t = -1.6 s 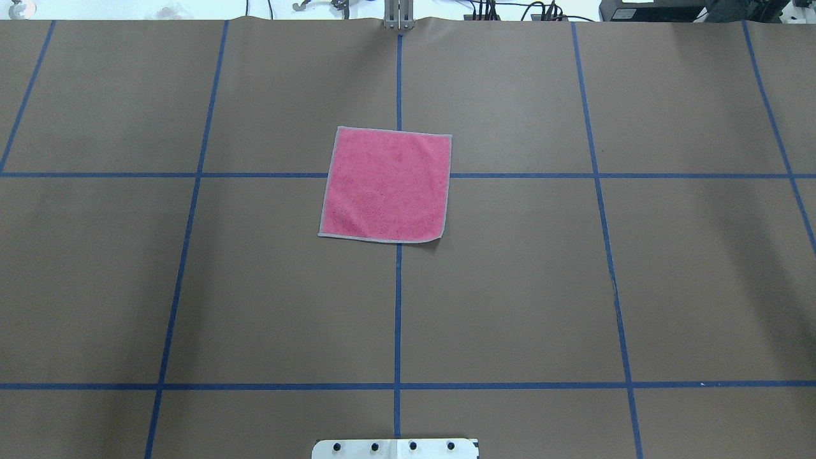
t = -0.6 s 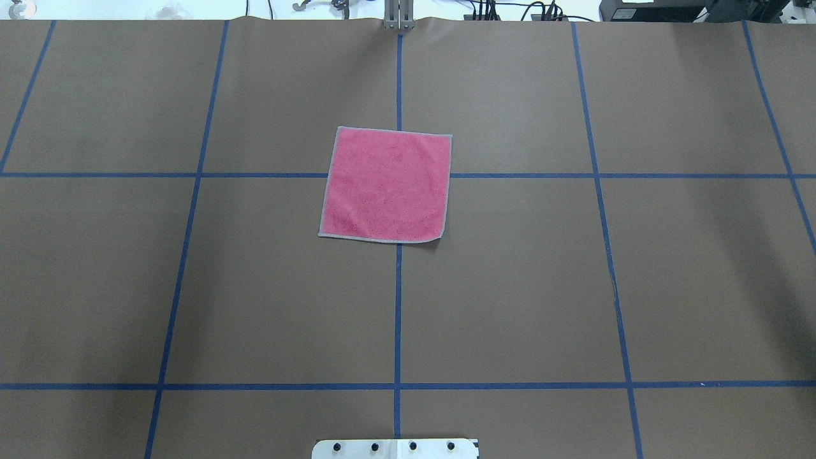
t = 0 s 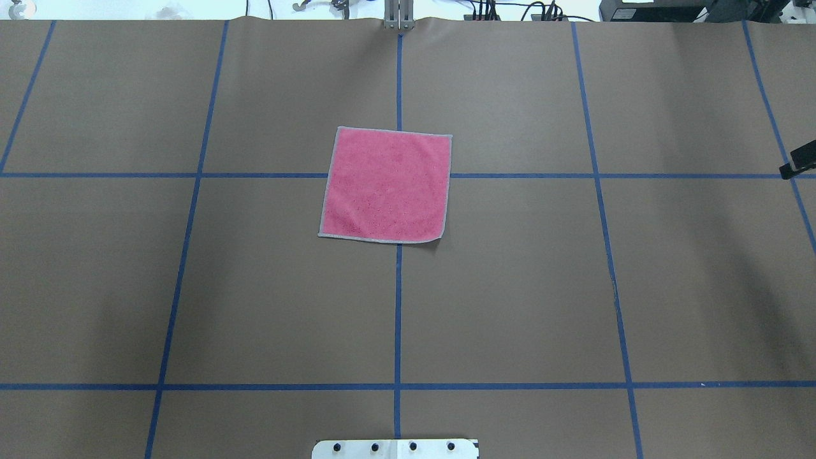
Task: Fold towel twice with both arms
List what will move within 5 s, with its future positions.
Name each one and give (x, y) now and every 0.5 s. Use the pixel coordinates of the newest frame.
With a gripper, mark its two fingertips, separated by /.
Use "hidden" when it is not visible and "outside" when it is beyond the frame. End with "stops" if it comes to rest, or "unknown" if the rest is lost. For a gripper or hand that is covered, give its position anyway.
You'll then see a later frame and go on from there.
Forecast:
robot's left gripper: outside (4, 159)/(46, 165) (96, 166)/(140, 166) (153, 179)/(200, 173) (194, 190)/(237, 181) (220, 199)/(262, 188) (223, 200)/(265, 189) (223, 201)/(266, 190) (224, 202)/(267, 192) (226, 205)/(268, 195) (242, 212)/(284, 199)
robot's right gripper: (784, 175)/outside (676, 167)/(721, 174) (563, 172)/(609, 187) (489, 186)/(533, 210) (456, 194)/(495, 223) (435, 204)/(461, 234) (432, 224)/(450, 247) (432, 231)/(443, 245) (433, 233)/(441, 243) (435, 237)/(435, 237) (435, 227)/(435, 227)

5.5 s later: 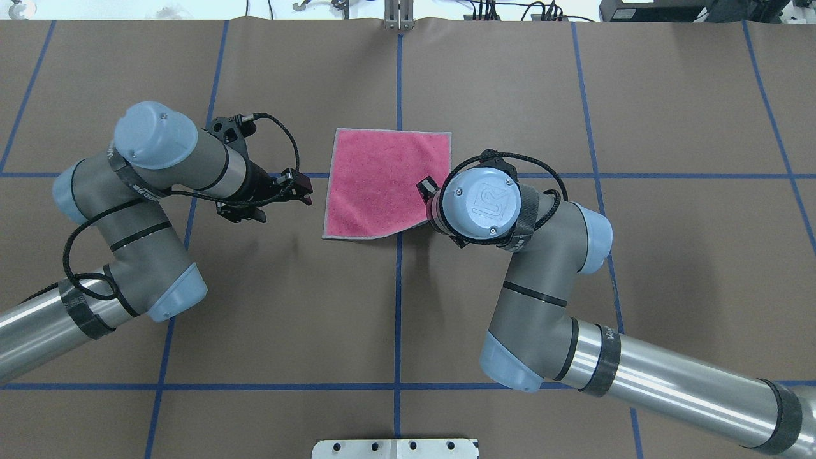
robot's left gripper: (266, 217)/(308, 201) (289, 223)/(329, 204) (301, 231)/(340, 211) (319, 239)/(359, 219) (331, 249)/(371, 231) (335, 250)/(376, 238) (333, 246)/(375, 235) (334, 239)/(376, 229) (337, 238)/(379, 228) (350, 240)/(392, 230) (346, 235)/(388, 225)
robot's right gripper: (437, 215)/(437, 215) (438, 203)/(438, 203) (440, 193)/(440, 193) (441, 184)/(441, 184) (440, 178)/(440, 178) stops

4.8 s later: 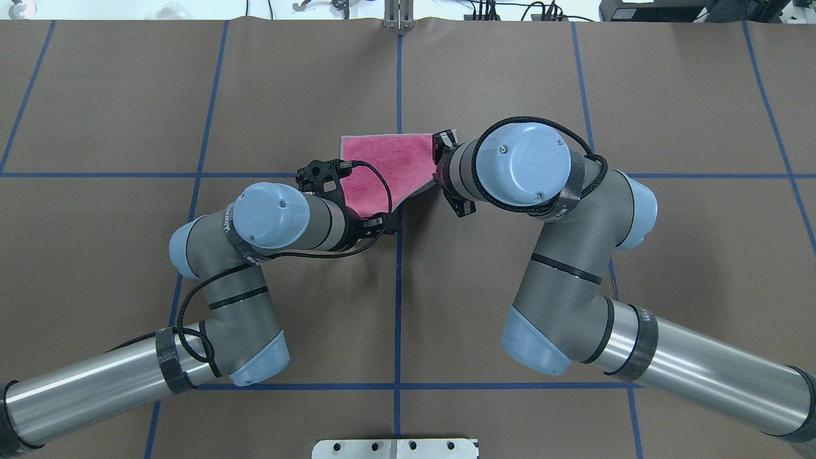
pink and grey towel: (391, 177) (391, 177) (390, 177) (390, 177) (390, 177) (390, 177) (390, 177) (390, 177) (390, 177) (393, 186) (396, 197)
robot's left gripper: (349, 238)/(391, 229) (342, 227)/(382, 218) (331, 226)/(369, 221) (332, 229)/(367, 225) (342, 232)/(361, 229) (346, 232)/(359, 230) (346, 232)/(359, 230) (350, 232)/(358, 231) (353, 232)/(355, 231) (351, 235)/(352, 235) (354, 240)/(355, 240)
robot's right gripper: (439, 177)/(439, 177) (440, 177)/(440, 177) (442, 178)/(442, 178) (443, 179)/(443, 179) (443, 178)/(443, 178) (443, 178)/(443, 178) (442, 178)/(442, 178) (442, 178)/(442, 178) (442, 178)/(442, 178) (455, 186)/(455, 186) (447, 228)/(447, 228)

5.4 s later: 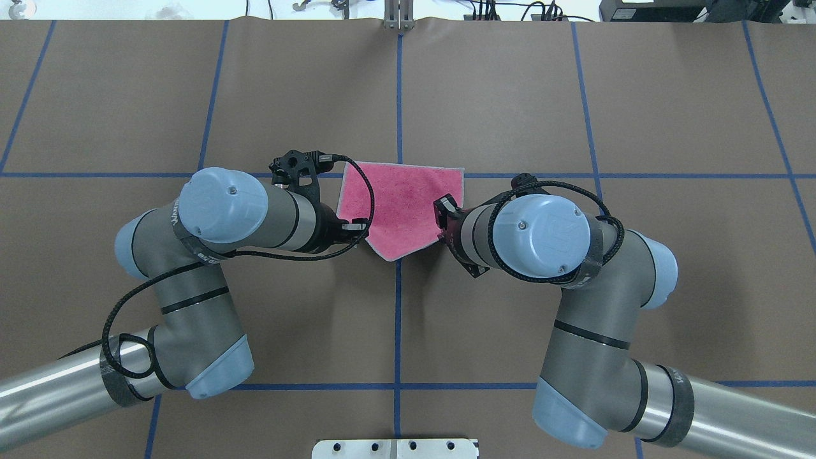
pink and grey towel: (399, 207) (400, 197) (400, 196) (400, 193) (400, 190) (400, 187) stops
robot's left gripper: (355, 237)/(356, 236) (352, 207)/(353, 206) (361, 176)/(362, 176) (356, 168)/(357, 168) (354, 167)/(355, 167) (355, 164)/(355, 164) (352, 159)/(354, 159) (339, 139)/(366, 133) (326, 148)/(368, 137) (319, 165)/(354, 143) (322, 191)/(353, 164)
robot's right gripper: (444, 235)/(444, 235) (459, 209)/(459, 209) (454, 189)/(454, 189) (461, 181)/(461, 181) (462, 177)/(462, 177) (457, 171)/(457, 171) (456, 167)/(456, 167) (456, 146)/(471, 166) (466, 145)/(502, 174) (514, 152)/(557, 170) (556, 150)/(605, 156)

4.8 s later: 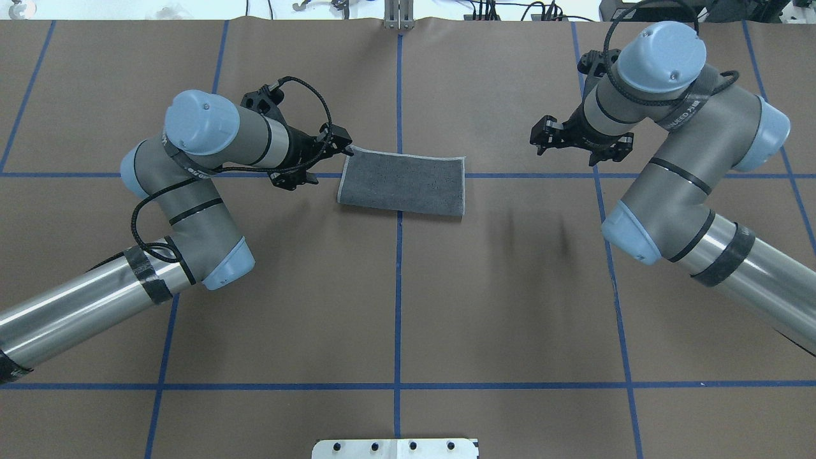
pink and grey towel: (402, 182) (402, 182) (402, 182) (402, 182) (402, 182) (403, 182) (384, 192) (335, 214) (348, 218) (364, 221) (378, 220)
robot's left gripper: (317, 179)/(350, 153) (330, 207)/(358, 181) (334, 211)/(351, 194) (337, 209)/(348, 199) (339, 208)/(348, 200) (345, 203)/(345, 203) (326, 211)/(326, 211) (273, 234)/(274, 234) (282, 233)/(282, 233) (349, 226)/(349, 226) (396, 216)/(397, 215)
robot's right gripper: (541, 152)/(588, 161) (568, 150)/(618, 153) stops

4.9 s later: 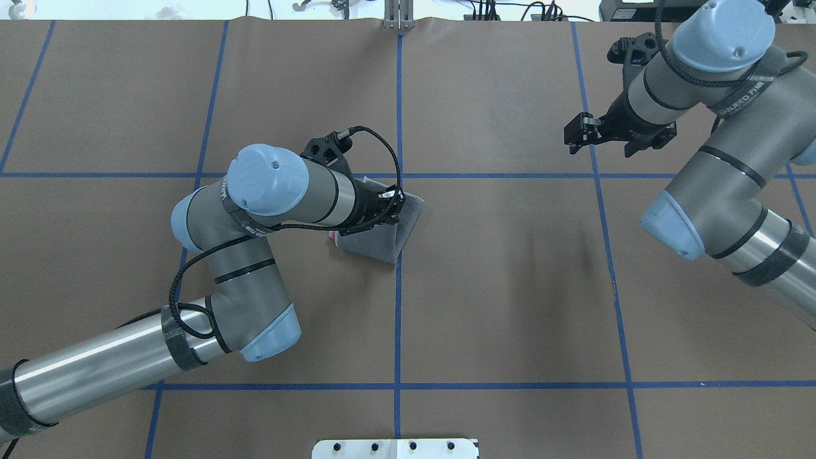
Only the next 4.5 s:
pink and grey towel: (377, 222) (382, 213) (382, 207) (384, 203) stops
robot's left gripper: (393, 217)/(394, 217) (395, 192)/(395, 192) (387, 174)/(387, 174) (393, 170)/(393, 169) (405, 166)/(406, 166) (407, 169)/(419, 161) (391, 175)/(431, 154) (327, 191)/(378, 183) (221, 188)/(277, 195) (73, 171)/(129, 189)
robot's right gripper: (573, 150)/(623, 152) (572, 150)/(623, 153) (571, 150)/(622, 153) (572, 151)/(622, 153) (572, 151)/(622, 154) (572, 152)/(622, 154) (574, 152)/(624, 155) (599, 154)/(649, 154) (698, 149)/(750, 140) outside

